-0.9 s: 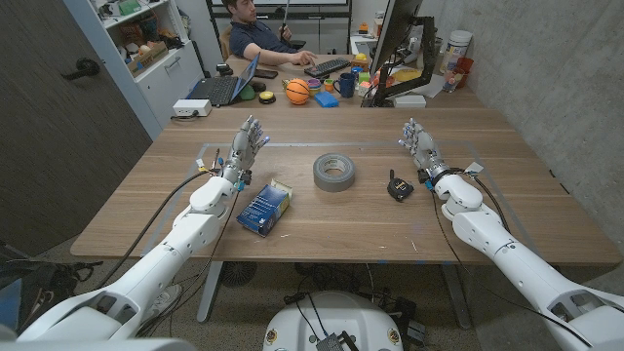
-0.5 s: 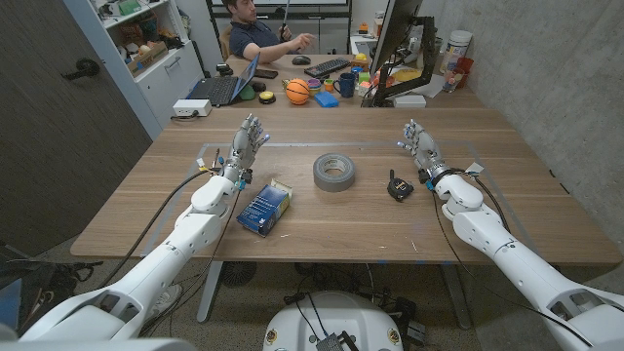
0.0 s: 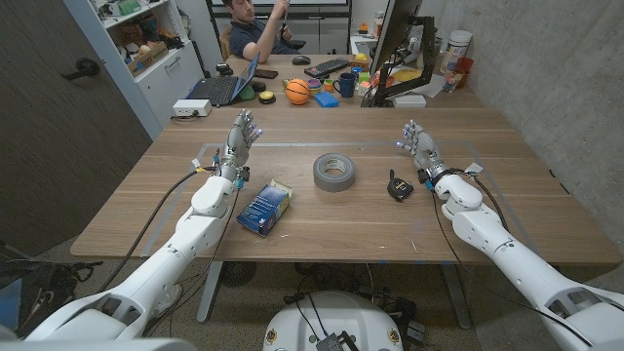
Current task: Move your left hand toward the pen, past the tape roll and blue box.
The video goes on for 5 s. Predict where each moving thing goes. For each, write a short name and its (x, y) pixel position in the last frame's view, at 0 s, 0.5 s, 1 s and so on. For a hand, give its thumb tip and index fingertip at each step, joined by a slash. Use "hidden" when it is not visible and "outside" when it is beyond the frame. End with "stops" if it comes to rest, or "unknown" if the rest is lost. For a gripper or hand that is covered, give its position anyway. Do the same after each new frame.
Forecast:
left robot hand: (261, 132)/(244, 110) (242, 112)/(233, 97) (227, 94)/(221, 84) (224, 86)/(207, 72) (226, 84)/(203, 64) (228, 83)/(205, 59) (224, 87)/(202, 61) (220, 90)/(199, 63) (218, 95)/(197, 70) (218, 102)/(198, 78) (219, 108)/(199, 87)

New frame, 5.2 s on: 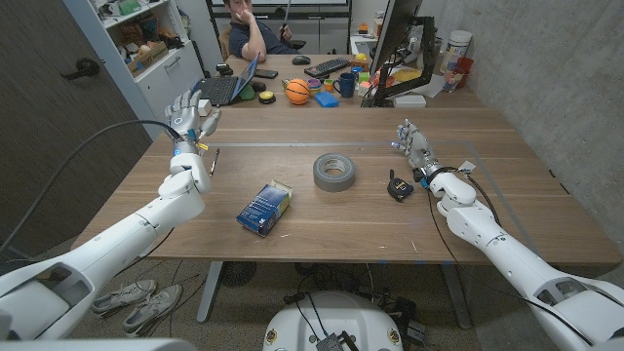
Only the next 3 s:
left robot hand: (219, 110)/(200, 91) (223, 118)/(205, 100) (227, 126)/(208, 108) (228, 133)/(210, 116) (228, 137)/(211, 122) (227, 141)/(212, 126) (226, 144)/(213, 129)

